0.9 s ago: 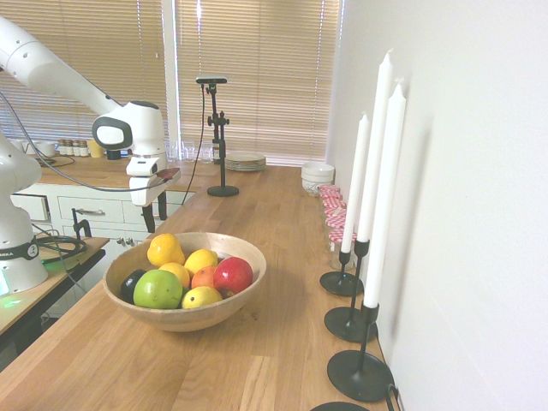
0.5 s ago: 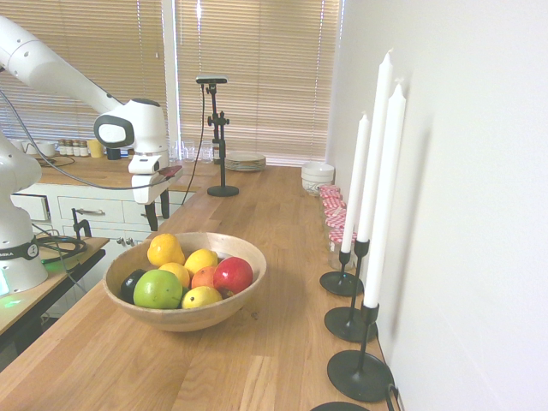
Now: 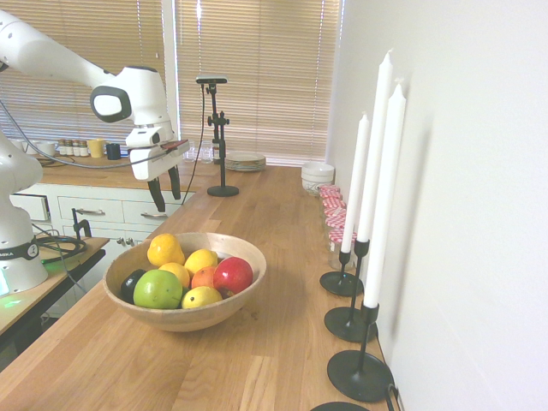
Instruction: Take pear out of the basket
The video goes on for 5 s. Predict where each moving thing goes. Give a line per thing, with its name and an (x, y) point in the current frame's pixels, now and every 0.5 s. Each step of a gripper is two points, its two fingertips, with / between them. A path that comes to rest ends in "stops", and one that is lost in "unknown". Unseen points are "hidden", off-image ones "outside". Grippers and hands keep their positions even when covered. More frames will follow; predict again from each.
yellow pear: (166, 252) (166, 252) (166, 252) (166, 252) (167, 251) (170, 250) (182, 218) (206, 182) (223, 189) (232, 218) (233, 227)
robot gripper: (162, 212)/(177, 199) (146, 205)/(170, 191) (150, 242)/(176, 225) (152, 261)/(179, 243) (154, 266)/(181, 248) (157, 265)/(181, 247) (170, 232)/(190, 213) (199, 194)/(212, 176) (219, 199)/(228, 184) (229, 229)/(236, 213) (231, 237)/(238, 222)

